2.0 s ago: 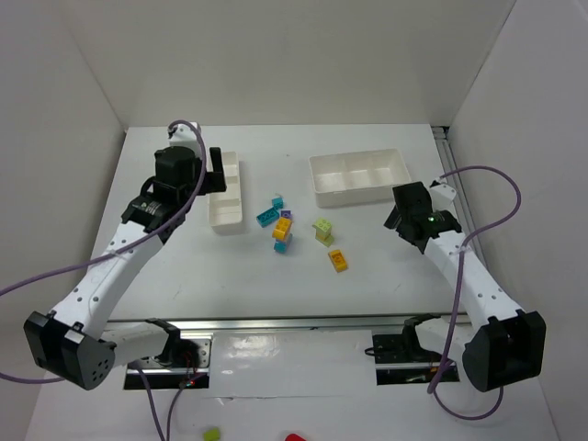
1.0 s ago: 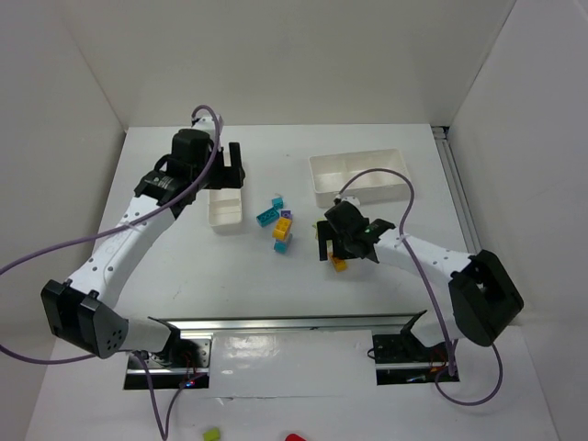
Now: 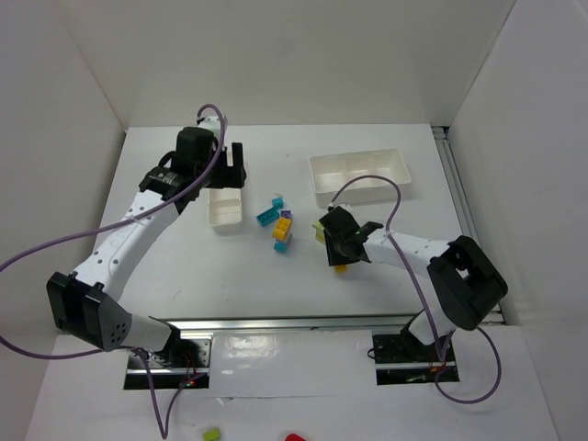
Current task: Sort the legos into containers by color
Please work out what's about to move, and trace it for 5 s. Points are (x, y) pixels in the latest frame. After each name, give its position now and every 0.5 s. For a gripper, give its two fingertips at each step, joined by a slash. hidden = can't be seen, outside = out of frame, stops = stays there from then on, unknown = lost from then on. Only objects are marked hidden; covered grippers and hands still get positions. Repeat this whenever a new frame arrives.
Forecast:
orange rectangular brick: (339, 262) hidden (335, 180) (327, 184) hidden (325, 185) (325, 185) hidden hidden hidden hidden
orange rounded brick: (282, 229) (282, 229) (282, 229) (282, 229) (282, 229) (282, 229) hidden (308, 191) (305, 183) (292, 201) (285, 208)
teal rounded brick: (282, 243) (282, 243) (282, 243) (282, 243) (282, 243) (282, 243) (282, 243) (294, 213) (284, 195) (268, 221) (260, 232)
small lime brick: hidden hidden hidden hidden hidden hidden hidden hidden (294, 188) (282, 210) (275, 217)
small lavender brick: hidden hidden hidden hidden hidden hidden hidden hidden (289, 190) (277, 212) hidden
robot's left gripper: (214, 172)/(244, 174) (215, 171)/(246, 173) (223, 196)/(251, 198) (240, 209)/(266, 215) (226, 215)/(254, 218) (197, 210)/(226, 206) (197, 215)/(226, 211) (213, 214)/(240, 212) (257, 206)/(266, 209) (266, 217)/(266, 221) (277, 223)/(275, 228)
robot's right gripper: (333, 260)/(343, 259) (332, 187)/(343, 187) (331, 174)/(341, 174) (318, 165)/(340, 166) (293, 186)/(317, 186) (265, 223)/(291, 226) (275, 227)/(290, 229) (286, 221)/(297, 222) (300, 190)/(307, 187) (292, 202)/(294, 199) (284, 208)/(286, 205)

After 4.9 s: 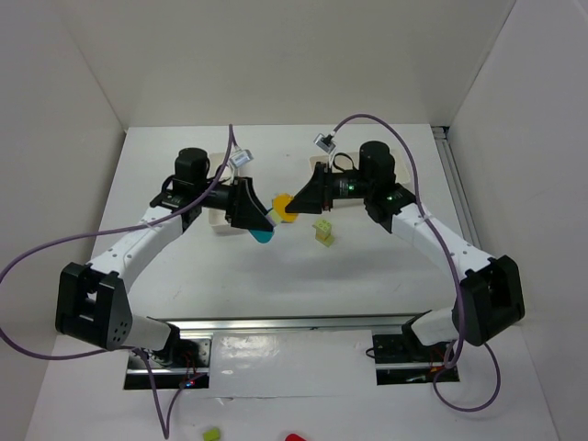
orange rounded brick: (286, 208) (284, 209) (304, 190) (333, 162) (331, 169) (334, 183) (334, 185) (334, 186) hidden (334, 186) (334, 186)
teal rounded brick: (261, 232) (257, 233) (256, 229) (255, 222) (259, 212) (262, 206) (268, 200) (269, 220) (257, 177) (263, 163) (261, 159)
small lime brick: (275, 217) (273, 218) (272, 213) (271, 206) (274, 197) (277, 191) (281, 187) hidden hidden (271, 142) (269, 139)
robot's left gripper: (276, 223)/(273, 228) (278, 223)/(276, 225) (275, 221)/(275, 223) (270, 213)/(273, 213) (270, 202)/(275, 201) (273, 198)/(278, 196) (280, 194)/(284, 192) (274, 221)/(282, 220) (267, 167)/(271, 161) (273, 153)/(275, 148) (272, 150)/(274, 145)
robot's right gripper: (285, 207)/(287, 205) (282, 211)/(284, 208) (307, 187)/(311, 187) (329, 161)/(338, 164) (330, 167)/(339, 169) (325, 166)/(343, 169) (315, 175)/(332, 177) (319, 179)/(338, 181) (294, 189)/(308, 193) (269, 173)/(278, 179) (266, 171)/(271, 177)

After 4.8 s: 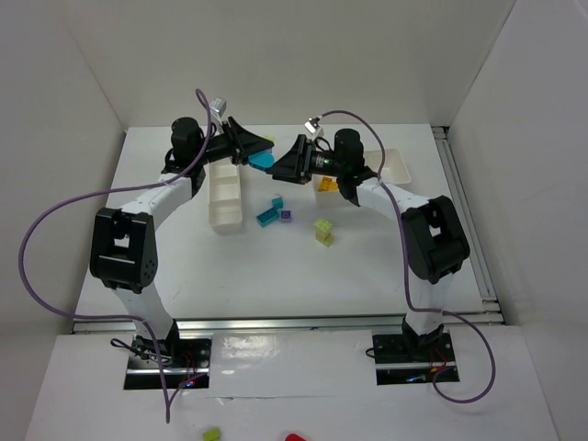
teal rounded brick: (261, 160) (261, 159) (260, 158) (259, 158) (262, 165) (269, 174) (275, 179) (274, 195) (281, 207) (289, 203) (350, 153)
small lime brick: (269, 140) (269, 139) (268, 139) (268, 139) (273, 146) (281, 156) (287, 161) (287, 177) (270, 178) (255, 158) hidden
small lavender brick: hidden hidden hidden hidden hidden hidden hidden hidden (268, 175) (261, 161) hidden
robot's left gripper: (272, 151)/(273, 146) (273, 148)/(274, 143) (269, 147)/(271, 142) (271, 149)/(272, 144) (273, 153)/(274, 149) (282, 164)/(283, 160) (289, 173)/(290, 169) (286, 187)/(288, 184) (265, 193)/(270, 186) (262, 189)/(269, 182) (251, 166)/(266, 162)
robot's right gripper: (266, 170)/(272, 176) (266, 171)/(271, 177) (262, 164)/(265, 168) (257, 164)/(259, 167) (260, 171)/(262, 174) (268, 185)/(272, 186) (278, 194)/(282, 194) (277, 205)/(281, 206) (286, 219)/(291, 223) (288, 212)/(295, 216) (345, 165)/(354, 169)

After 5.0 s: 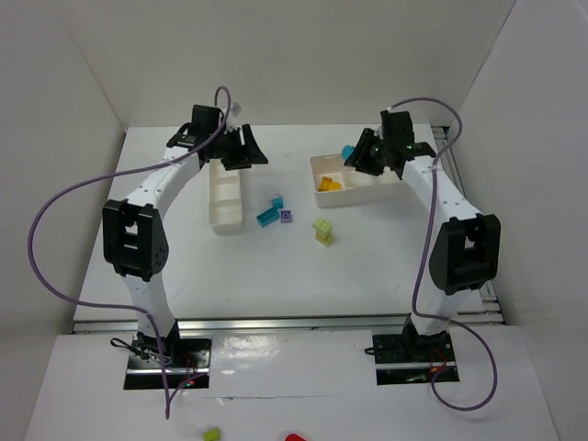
teal rounded brick: (350, 153) (356, 153) (358, 166) stops
purple square brick: (286, 216) (286, 216) (286, 216) (286, 216) (286, 216) (288, 215) (293, 215) (295, 214) (293, 218) (298, 218) (302, 216)
robot's left gripper: (251, 166)/(266, 162) (241, 171)/(260, 167) (239, 162)/(258, 159) (218, 166)/(238, 160) (206, 171)/(225, 165) (208, 173)/(227, 167) (210, 174)/(228, 168) (211, 174)/(229, 167) (213, 174)/(231, 167) (216, 174)/(234, 168) (219, 175)/(237, 168)
robot's right gripper: (345, 165)/(354, 169) (355, 158)/(364, 161) (354, 156)/(367, 160) (274, 149)/(290, 147) (278, 220)/(296, 215) (277, 215)/(289, 212) (280, 219)/(294, 215) (279, 214)/(296, 209) (276, 221)/(290, 216) (276, 217)/(291, 212) (285, 217)/(307, 211)

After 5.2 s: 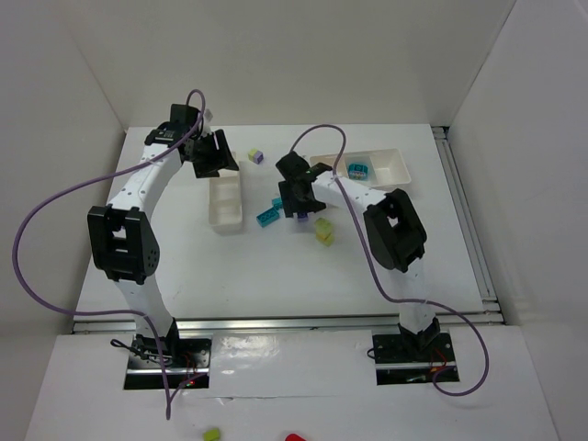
small lavender brick: (259, 157) (259, 157) (259, 157) (259, 157) (259, 157) (259, 157) (259, 157) hidden hidden hidden (275, 161)
purple square brick: (302, 216) hidden hidden hidden (389, 174) stops
robot's left gripper: (219, 175)/(237, 168) (219, 175)/(237, 169) (228, 175)/(246, 169) (230, 177)/(249, 172) (239, 167)/(259, 162) (251, 157)/(270, 151) (250, 157)/(269, 151) (252, 161)/(270, 154) (256, 156)/(274, 149) (258, 154)/(268, 150) (268, 159)/(276, 156)
robot's right gripper: (293, 216)/(314, 211) (296, 218)/(305, 216) (355, 159)/(365, 161) (386, 167)/(397, 171) (385, 159)/(402, 165) (381, 150)/(400, 157) (375, 147)/(398, 155) (372, 147)/(396, 155) (370, 151)/(393, 158) (367, 155)/(389, 162) (360, 155)/(382, 162)

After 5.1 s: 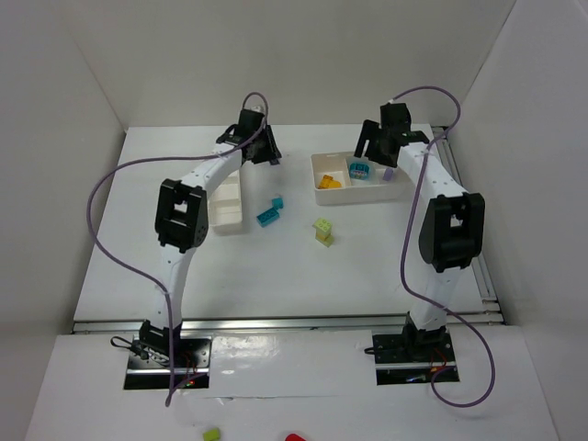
small lime brick: hidden (295, 169) (298, 172) (300, 174) (299, 175) (304, 172) (317, 163) (292, 169) (245, 195) (226, 212) (218, 218)
small lavender brick: (275, 161) (289, 175) (293, 178) (294, 181) (293, 182) (291, 181) (279, 176) (236, 167) (187, 156) (199, 148) (220, 144)
robot's left gripper: (270, 159)/(279, 156) (289, 168)/(294, 168) (294, 174)/(299, 176) (294, 174)/(298, 177) (293, 174)/(297, 178) (292, 174)/(296, 177) (283, 170)/(287, 174) (242, 161)/(248, 160) (174, 153)/(183, 147) (175, 151)/(183, 145) (253, 146)/(262, 144)
robot's right gripper: (357, 155)/(379, 162) (329, 153)/(345, 161) (304, 160)/(315, 173) (293, 166)/(303, 178) (293, 167)/(299, 176) (295, 168)/(300, 176) (318, 159)/(322, 166) (301, 155)/(308, 159) (232, 195)/(239, 194) (223, 204)/(239, 199) (320, 156)/(328, 157)

